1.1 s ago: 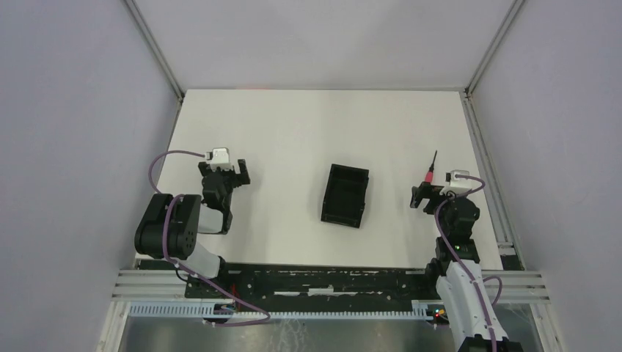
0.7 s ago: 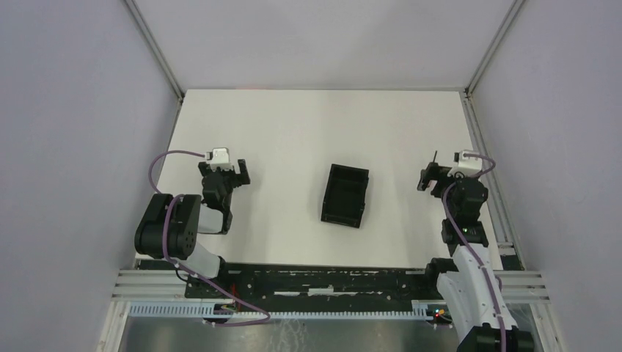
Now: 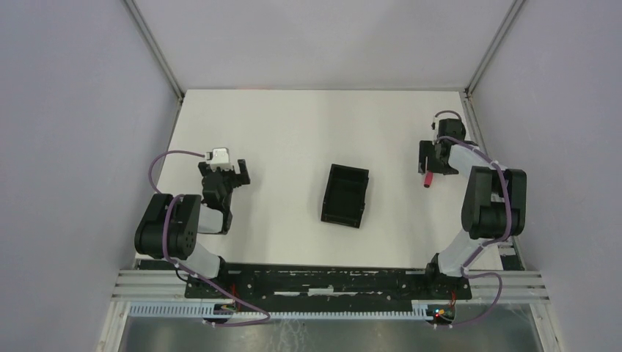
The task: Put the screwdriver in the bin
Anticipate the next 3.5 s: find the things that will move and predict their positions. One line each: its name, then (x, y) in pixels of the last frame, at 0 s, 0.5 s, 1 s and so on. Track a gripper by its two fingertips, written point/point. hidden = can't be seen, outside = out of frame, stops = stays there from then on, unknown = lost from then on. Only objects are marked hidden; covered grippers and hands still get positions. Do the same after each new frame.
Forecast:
red-handled screwdriver: (431, 169) (433, 163) (439, 144) (357, 158) (346, 186) (348, 200) stops
robot's right gripper: (423, 171)/(445, 172) (432, 174)/(432, 174) (442, 147)/(443, 147) (354, 161)/(355, 161) (348, 196)/(349, 196) (344, 197)/(355, 193) (338, 170)/(366, 159) (390, 178)/(418, 173)

